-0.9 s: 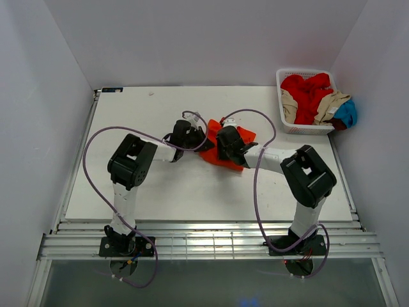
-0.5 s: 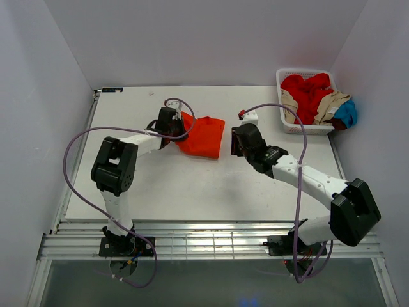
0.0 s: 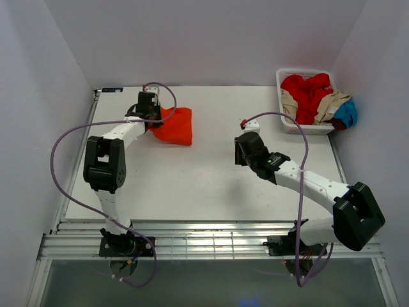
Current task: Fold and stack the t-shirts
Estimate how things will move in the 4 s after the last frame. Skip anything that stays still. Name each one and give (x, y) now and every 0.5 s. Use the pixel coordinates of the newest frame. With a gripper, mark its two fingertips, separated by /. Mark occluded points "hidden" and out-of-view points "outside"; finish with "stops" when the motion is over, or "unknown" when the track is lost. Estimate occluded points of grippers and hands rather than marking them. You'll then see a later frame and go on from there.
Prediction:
folded orange t-shirt: (172, 126) (148, 117) (132, 119) (122, 115) (118, 118) (115, 118) (114, 120) (110, 125) (105, 129)
robot's left gripper: (158, 122)/(158, 122) (132, 113)/(132, 113) (113, 120)/(113, 120) (99, 110)/(105, 109) (97, 101)/(99, 100) (124, 115)/(124, 115) (126, 126)/(126, 126) (118, 137)/(118, 137) (116, 138)/(116, 138)
robot's right gripper: (237, 154)/(244, 153) (233, 155)/(240, 154) (230, 159)/(237, 157) (231, 160)/(238, 158) (236, 164)/(243, 162) (239, 166)/(247, 164) stops

